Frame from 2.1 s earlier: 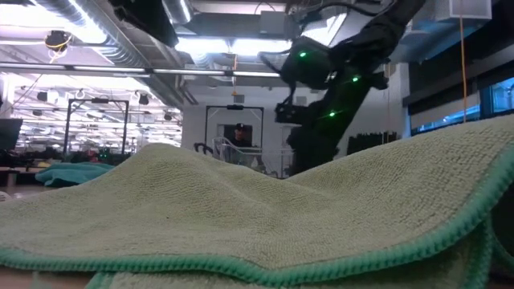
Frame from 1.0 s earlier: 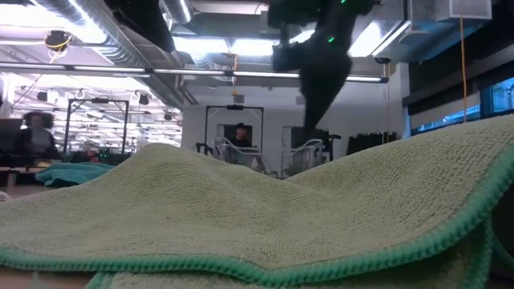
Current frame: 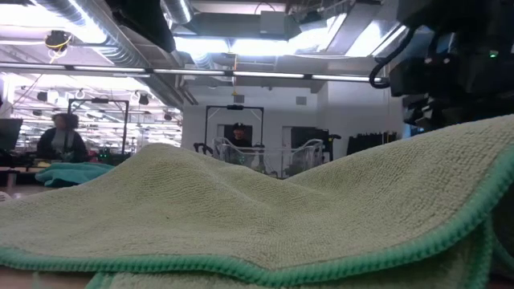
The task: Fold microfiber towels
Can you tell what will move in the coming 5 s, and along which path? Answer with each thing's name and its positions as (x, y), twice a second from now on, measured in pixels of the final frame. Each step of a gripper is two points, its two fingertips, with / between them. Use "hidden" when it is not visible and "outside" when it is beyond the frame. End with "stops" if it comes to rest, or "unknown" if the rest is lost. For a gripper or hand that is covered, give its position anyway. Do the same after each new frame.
robot's left gripper: (173, 51)/(175, 49) (214, 47)/(216, 44) (302, 89)/(304, 87) (252, 185)/(253, 187) (201, 189)/(202, 193) (236, 121)/(240, 121) (290, 62)/(295, 57) (309, 58)/(324, 41) (358, 48)/(384, 43) (328, 146)/(348, 156) (326, 173)/(342, 190)
robot's right gripper: (453, 179)/(440, 178) (450, 174)/(434, 171) (446, 121)/(436, 119) (441, 130)/(432, 127) (423, 120)/(415, 119) (393, 102)/(384, 98) (369, 91)/(365, 79) (374, 99)/(366, 87) (411, 125)/(380, 114) (409, 155)/(376, 140) (388, 172)/(359, 152)

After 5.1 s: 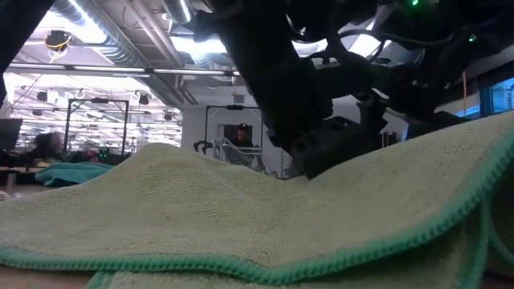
yellow microfiber towel: hidden hidden hidden hidden hidden hidden (323, 172) (329, 155) (315, 151) (299, 151) (283, 151)
robot's left gripper: (326, 176)/(342, 192) (327, 185)/(344, 202) (326, 187)/(345, 204) (326, 187)/(344, 204) (330, 192)/(341, 202) (331, 192)/(331, 192) (367, 141)/(367, 141) (382, 86)/(382, 86) (329, 98)/(329, 98) (298, 91)/(298, 91) (262, 97)/(262, 97)
robot's right gripper: (382, 174)/(353, 154) (361, 196)/(336, 176) (355, 203)/(332, 185) (353, 201)/(339, 191) (349, 199)/(342, 193) (343, 195)/(343, 195) (353, 170)/(353, 170) (354, 112)/(354, 112) (337, 99)/(337, 99) (307, 104)/(307, 104) (286, 109)/(286, 109)

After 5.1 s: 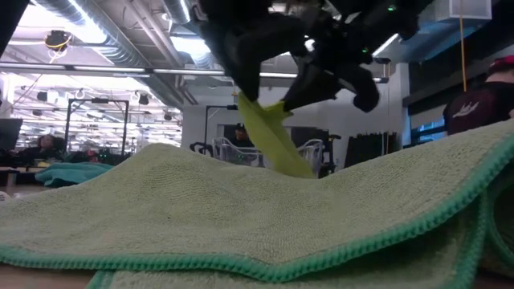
yellow microfiber towel: (279, 151) (249, 153) (231, 152) hidden hidden hidden hidden hidden hidden hidden hidden
robot's left gripper: (251, 96)/(251, 96) (220, 108)/(220, 108) (193, 111)/(193, 111) (182, 122)/(183, 125) (179, 112)/(181, 120) (131, 49)/(137, 50) (111, 70)/(118, 71) (111, 69)/(117, 69) (106, 91)/(112, 91) (104, 96)/(110, 96) (104, 96)/(111, 96)
robot's right gripper: (279, 109)/(279, 109) (256, 126)/(256, 126) (246, 123)/(246, 123) (243, 123)/(241, 119) (265, 123)/(259, 114) (311, 74)/(298, 76) (268, 105)/(264, 108) (229, 147)/(233, 151) (212, 167)/(219, 170) (209, 175)/(216, 177) (210, 177)/(217, 179)

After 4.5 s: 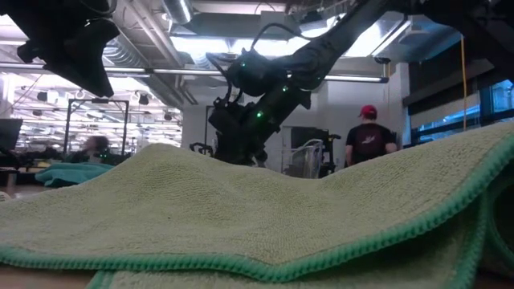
robot's right gripper: (209, 175)/(216, 177) (210, 177)/(217, 179) (212, 186)/(218, 186) (215, 175)/(216, 175) (223, 164)/(224, 164) (232, 163)/(232, 163) (234, 167)/(238, 167) (246, 148)/(253, 149) (241, 165)/(241, 165) (254, 178)/(254, 178) (274, 189)/(274, 189)

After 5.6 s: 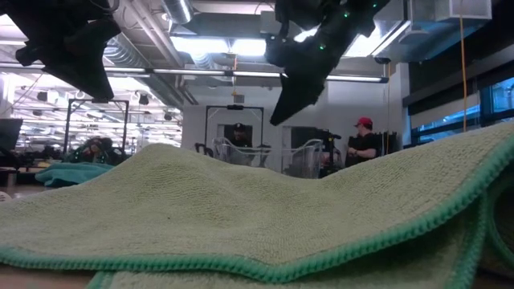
robot's left gripper: (104, 99)/(111, 99) (105, 99)/(111, 99) (158, 90)/(161, 90) (185, 134)/(185, 138) (194, 156)/(196, 150) (198, 171)/(202, 163) (201, 168)/(206, 157) (198, 173)/(205, 162) (198, 175)/(207, 161) (194, 189)/(206, 178) (210, 190)/(222, 178)
robot's right gripper: (272, 123)/(273, 124) (264, 116)/(264, 117) (278, 127)/(279, 129) (326, 167)/(325, 166) (308, 167)/(301, 161) (299, 177)/(290, 165) (296, 174)/(287, 163) (294, 172)/(285, 161) (293, 173)/(283, 162) (284, 189)/(274, 176) (282, 193)/(271, 180)

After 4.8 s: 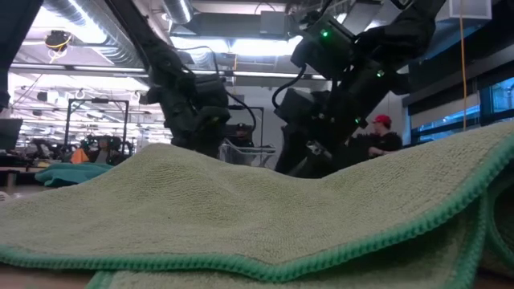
yellow microfiber towel: hidden hidden hidden hidden (267, 173) (267, 173) (268, 174) (268, 180) (269, 185) hidden hidden
robot's left gripper: (206, 191)/(218, 178) (208, 194)/(220, 183) (208, 194)/(218, 186) (216, 192)/(217, 191) (228, 182)/(228, 182) (233, 155)/(233, 155) (220, 166)/(221, 166) (225, 166)/(229, 162) (217, 168)/(222, 165) (214, 174)/(224, 167) (220, 193)/(234, 184)
robot's right gripper: (284, 194)/(274, 180) (279, 197)/(267, 183) (269, 198)/(261, 185) (265, 192)/(265, 191) (261, 173)/(261, 173) (261, 162)/(261, 162) (265, 166)/(265, 165) (271, 171)/(269, 168) (283, 180)/(273, 165) (288, 183)/(275, 165) (287, 183)/(275, 165)

